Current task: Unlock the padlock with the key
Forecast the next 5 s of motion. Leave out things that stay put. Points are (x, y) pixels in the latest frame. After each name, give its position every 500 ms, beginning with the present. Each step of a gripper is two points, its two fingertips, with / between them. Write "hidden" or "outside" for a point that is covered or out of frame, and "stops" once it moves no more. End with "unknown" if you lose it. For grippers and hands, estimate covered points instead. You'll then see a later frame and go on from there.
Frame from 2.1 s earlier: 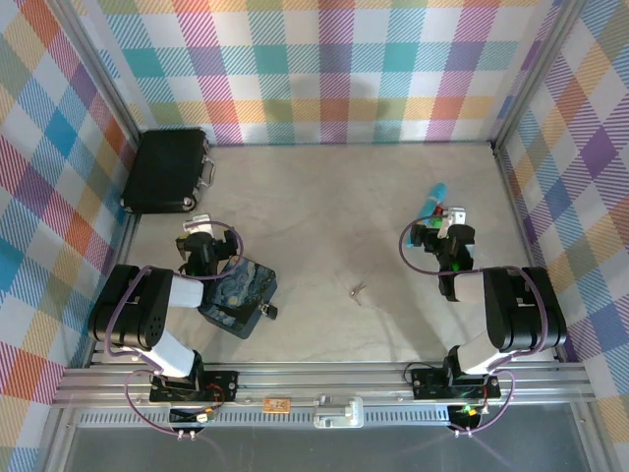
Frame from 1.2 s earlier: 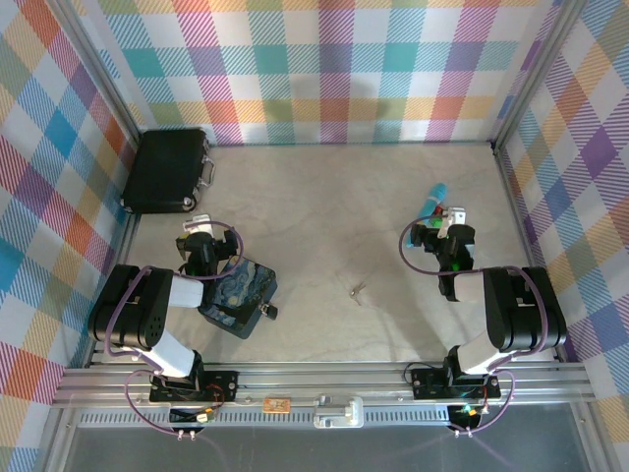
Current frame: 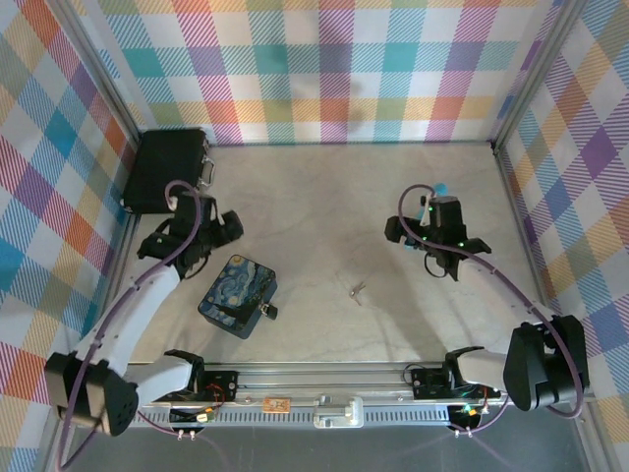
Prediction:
blue Starry Night tin box: (238, 296) (238, 296) (259, 270) (281, 243) (301, 219) stops
small dark padlock: (268, 311) (268, 311) (282, 289) (297, 266) (311, 246) (311, 246) (311, 246) (311, 246) hidden hidden hidden
small silver keys on a ring: (357, 292) (357, 292) (357, 292) (357, 292) (357, 292) (357, 292) hidden hidden hidden (363, 242) (362, 232)
robot's left gripper: (196, 238)/(231, 224) (231, 281)/(264, 264) (254, 251)/(285, 236) (303, 205)/(333, 196) (285, 194)/(317, 186) (260, 231)/(290, 218) (260, 230)/(288, 214) (301, 223)/(322, 209) (329, 239)/(345, 221) (340, 239)/(351, 226) (348, 236)/(355, 227)
robot's right gripper: (392, 226)/(423, 232) (384, 247)/(416, 253) (383, 246)/(415, 252) (367, 266)/(388, 270) (348, 294)/(370, 294) (354, 293)/(362, 293) (356, 276)/(356, 276) (358, 239)/(358, 239) (356, 237)/(356, 237) (369, 236)/(369, 236) (370, 228)/(370, 228)

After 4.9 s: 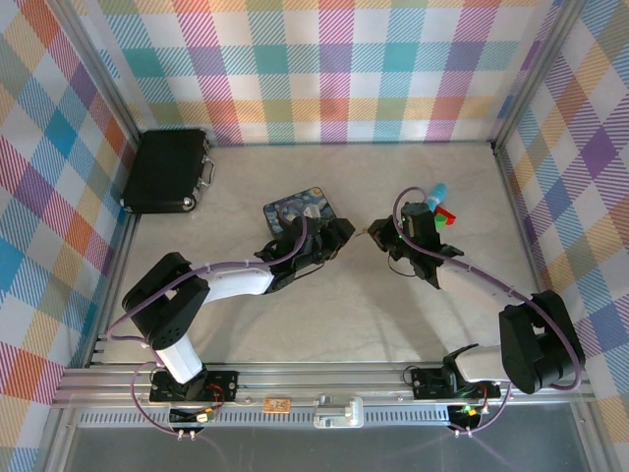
small silver keys on a ring: (362, 232) (362, 228) (362, 227) (362, 226) (360, 227) (350, 235) (348, 236) (346, 235) (343, 232) (343, 228) (345, 222)
robot's left gripper: (347, 237)/(354, 227) (353, 236)/(358, 230) (357, 231)/(357, 231) (352, 217)/(352, 217) (349, 227)/(349, 227) (340, 228)/(340, 228) (340, 232)/(340, 232) (337, 229)/(337, 229) (331, 223)/(341, 217) (345, 209)/(351, 203) (346, 204)/(346, 204)
robot's right gripper: (370, 228)/(370, 228) (369, 224)/(370, 224) (369, 224)/(369, 224) (372, 212)/(384, 222) (369, 214)/(375, 214) (354, 235)/(357, 235) (348, 238)/(350, 238) (348, 237)/(348, 237) (347, 232)/(347, 232) (346, 227)/(346, 227) (347, 221)/(347, 221)

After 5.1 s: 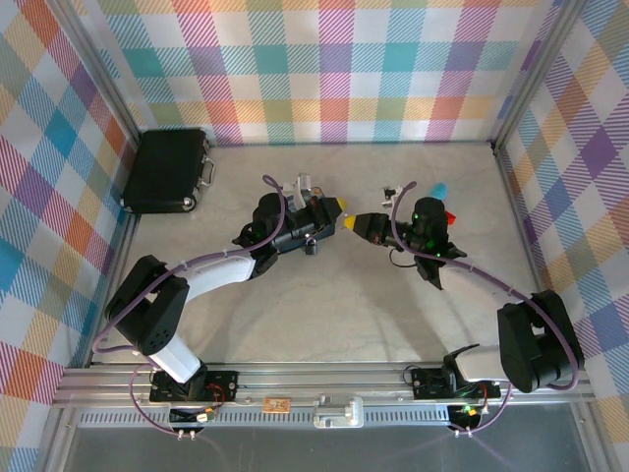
small silver keys on a ring: (345, 221) (354, 229) (352, 236) (351, 235) (350, 236) (353, 233) (355, 230) stops
robot's left gripper: (346, 204)/(346, 204) (354, 210)/(354, 210) (354, 214)/(354, 214) (354, 213)/(354, 213) (353, 210)/(353, 210) (352, 209)/(352, 209) (311, 208)/(321, 202) (294, 251)/(308, 245) (301, 245)/(315, 241) (306, 237)/(313, 235) (308, 236)/(314, 234)
robot's right gripper: (346, 222)/(347, 222) (353, 221)/(357, 220) (349, 229)/(352, 229) (348, 229)/(350, 228) (347, 230)/(349, 230) (348, 228)/(348, 228) (349, 230)/(350, 230) (361, 238)/(361, 238) stops

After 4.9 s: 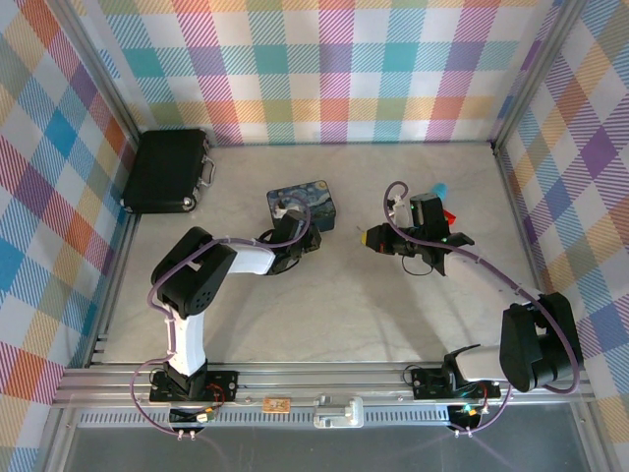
small silver keys on a ring: (360, 230) (360, 230) (349, 245) (340, 247) (334, 245) (332, 244) stops
robot's left gripper: (308, 236)/(314, 234) (312, 236)/(315, 234) (321, 230)/(323, 228) stops
robot's right gripper: (364, 239)/(364, 239) (363, 239)/(363, 239) (352, 254)/(352, 254) (340, 254)/(341, 254) (334, 250)/(334, 250) (333, 249)/(333, 249) (332, 247)/(332, 247) (333, 244)/(333, 245) stops

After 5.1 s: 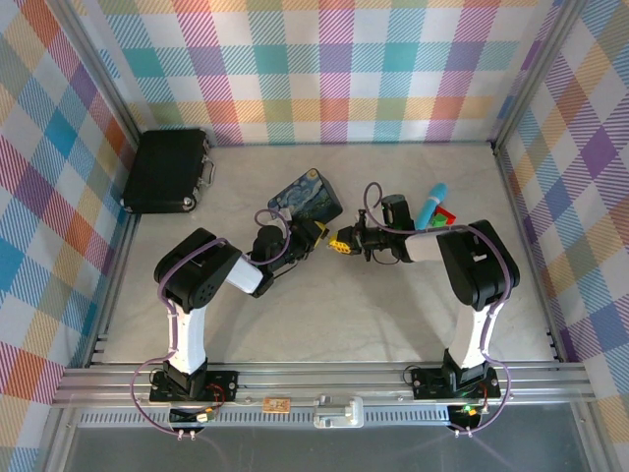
blue Starry Night tin box: (306, 204) (312, 206) (312, 208) (311, 209) (308, 208) (304, 206) (299, 203) (298, 202) (299, 203) (301, 208) (306, 217)
small silver keys on a ring: (328, 243) (332, 246) (334, 246) (337, 244) (338, 241) (334, 236) (331, 232) (329, 232) (329, 235) (329, 244) (329, 257)
robot's left gripper: (325, 230)/(326, 228) (331, 233)/(332, 232) (333, 239)/(334, 238) (332, 236)/(334, 234) (331, 232)/(333, 230) (330, 230)/(331, 228) (324, 221)/(326, 220) (325, 217)/(327, 216) (322, 220)/(323, 218) (322, 234)/(324, 233) (320, 251)/(323, 250)
robot's right gripper: (330, 242)/(330, 242) (334, 242)/(334, 242) (341, 238)/(345, 245) (345, 241)/(350, 246) (336, 237)/(338, 242) (336, 237)/(336, 238) (330, 228)/(330, 228) (331, 224)/(331, 224) (329, 222)/(327, 235) (340, 226)/(343, 242) (352, 236)/(364, 245)

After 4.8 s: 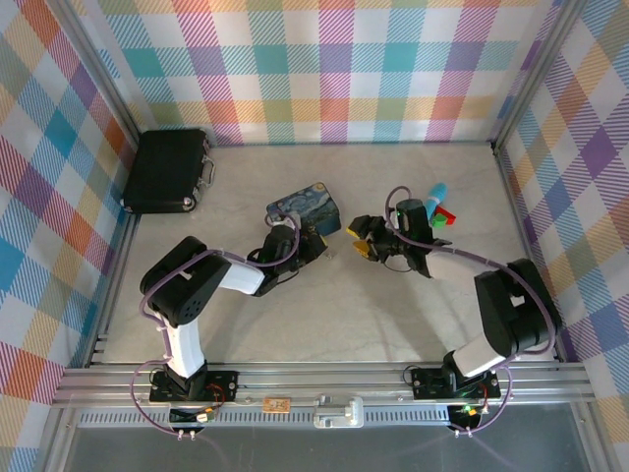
small dark padlock: (319, 243) hidden (318, 253) hidden hidden hidden hidden hidden (307, 247) stops
small silver keys on a ring: (329, 254) (328, 261) (327, 262) hidden hidden hidden hidden hidden (317, 260) stops
robot's left gripper: (321, 242)/(323, 241) (318, 252)/(324, 250) (292, 246)/(305, 239) (256, 245)/(268, 233) (252, 252)/(264, 239) (255, 252)/(265, 240) (261, 256)/(270, 245) (278, 260)/(286, 251) (289, 258)/(295, 250) (300, 247)/(304, 242) (302, 237)/(304, 233)
robot's right gripper: (347, 230)/(353, 243) (351, 245)/(365, 251) (334, 250)/(350, 247) (309, 260)/(323, 251) (316, 262)/(327, 255) (317, 261)/(324, 257) (319, 255)/(321, 254) (315, 252)/(315, 252) stops

